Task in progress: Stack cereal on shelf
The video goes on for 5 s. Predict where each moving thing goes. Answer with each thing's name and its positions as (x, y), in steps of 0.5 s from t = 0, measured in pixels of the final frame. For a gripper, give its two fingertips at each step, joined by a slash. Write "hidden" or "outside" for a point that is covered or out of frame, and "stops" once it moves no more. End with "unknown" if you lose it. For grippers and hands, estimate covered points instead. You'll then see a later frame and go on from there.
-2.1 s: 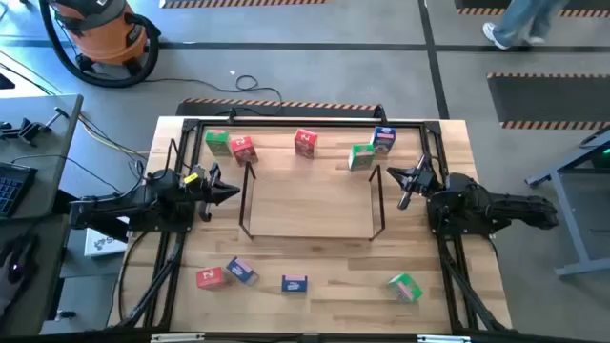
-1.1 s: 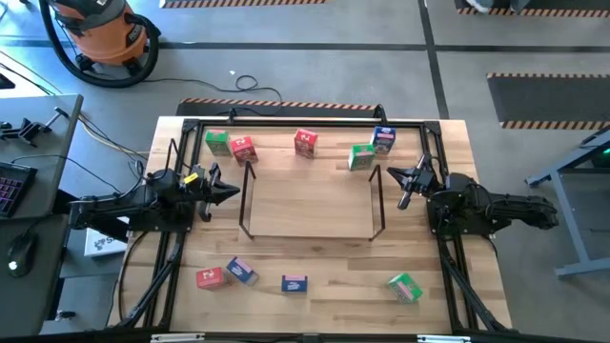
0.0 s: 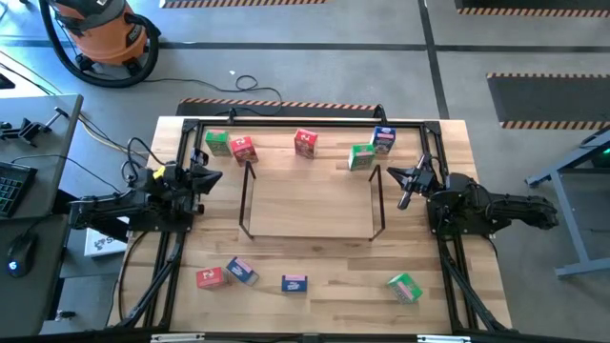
robot's left gripper: (222, 174)/(222, 174) (223, 175)/(223, 175) (228, 188)/(228, 188) (241, 201)/(241, 201) (262, 230)/(259, 238) (250, 259)/(246, 275) (237, 264)/(233, 280) (210, 276)/(212, 292) (207, 268)/(212, 287) (210, 266)/(213, 285) (207, 272)/(209, 285)

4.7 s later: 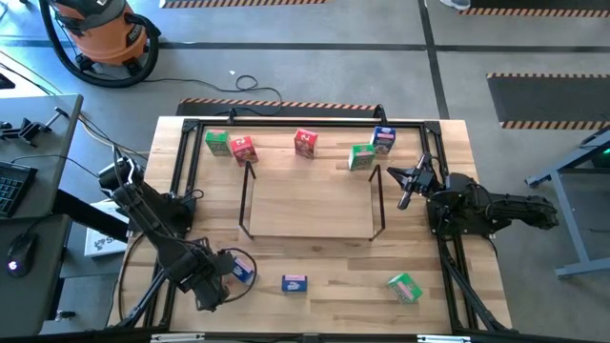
red cereal box: (215, 277) hidden (222, 254) (267, 204) (282, 185) (290, 175) (288, 172) (279, 176) (270, 179) stops
robot's left gripper: (208, 268)/(211, 287) (207, 271)/(209, 282) (213, 239)/(215, 249) (254, 187)/(254, 197) (282, 159)/(281, 168) (283, 156)/(282, 165) (285, 160)/(285, 168) (264, 166)/(264, 175) (264, 169)/(263, 178) stops

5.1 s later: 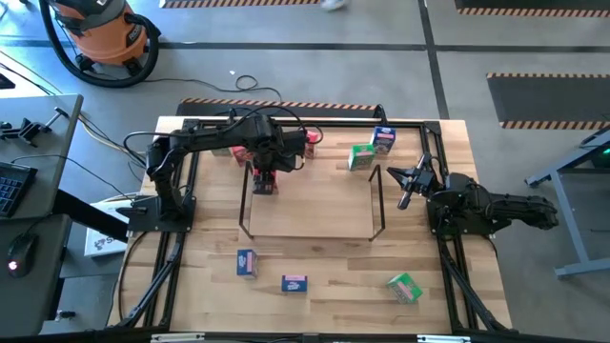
robot's left gripper: (267, 169)/(265, 181) (271, 169)/(270, 180) (274, 168)/(273, 179) (276, 164)/(275, 178) (293, 167)/(293, 179) (302, 180)/(302, 185) (292, 193)/(291, 194) (266, 181)/(266, 181) (260, 171)/(260, 171) (256, 169)/(256, 169) (252, 170)/(252, 171)
robot's right gripper: (387, 169)/(387, 169) (387, 169)/(387, 169) (387, 169)/(387, 169) (387, 169)/(387, 169) (387, 169)/(387, 169) (387, 169)/(387, 169) (387, 169)/(387, 169) (388, 168)/(388, 168) (407, 158)/(407, 158) (359, 177)/(359, 176) (312, 240)/(312, 231)

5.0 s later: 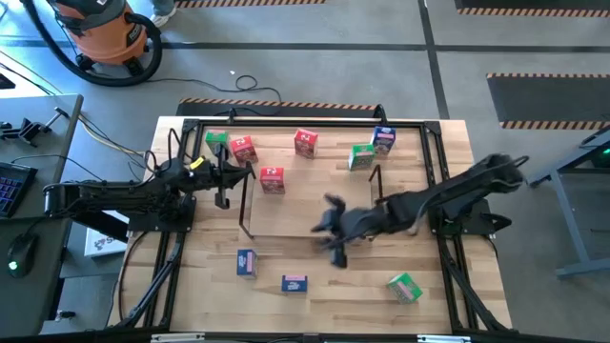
blue cereal box: (295, 284) (295, 284) hidden hidden hidden hidden hidden (306, 179) stops
robot's right gripper: (311, 246)/(311, 236) (295, 289)/(298, 267) (294, 293)/(298, 271) (296, 293)/(299, 273) (295, 289)/(296, 276) (294, 239)/(295, 225) (301, 192)/(302, 179) (308, 185)/(310, 174) stops

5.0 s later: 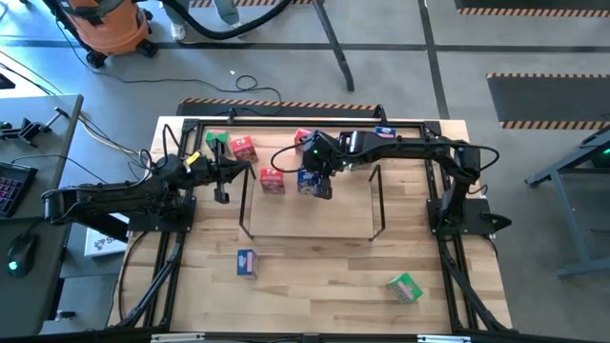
green cereal box: (361, 157) (361, 157) (361, 157) (361, 157) (361, 157) (361, 157) (361, 157) (361, 157) (361, 157) (357, 165) (350, 178)
robot's right gripper: (309, 184)/(309, 172) (308, 184)/(310, 171) (307, 185)/(308, 172) (307, 180)/(309, 166) (350, 151)/(353, 142) (359, 155)/(362, 147) (358, 159)/(361, 143) (360, 160)/(363, 145) (362, 160)/(364, 149) (356, 158)/(358, 147) (349, 179)/(352, 168)

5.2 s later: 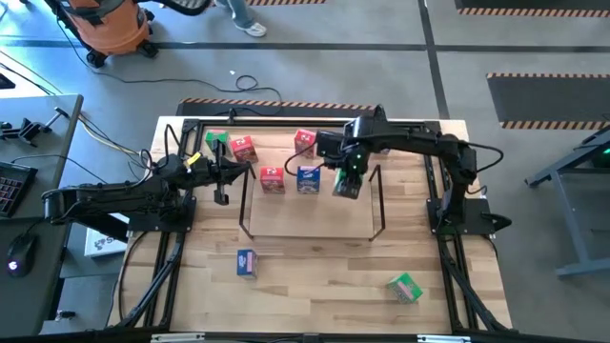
robot's left gripper: (250, 166)/(250, 166) (250, 166)/(250, 166) (250, 166)/(250, 166) (250, 166)/(250, 166) (250, 166)/(250, 166) (250, 166)/(250, 166) (250, 166)/(250, 166) (250, 166)/(250, 166) (250, 166)/(250, 166) (250, 166)/(250, 166) (248, 153)/(248, 153)
robot's right gripper: (349, 185)/(352, 174) (350, 186)/(353, 175) (349, 184)/(351, 173) (349, 185)/(351, 172) (349, 185)/(349, 172) (346, 187)/(346, 173) (346, 186)/(346, 172) (342, 182)/(343, 168) (340, 171)/(343, 157) (324, 161)/(324, 160) (323, 154)/(323, 154)

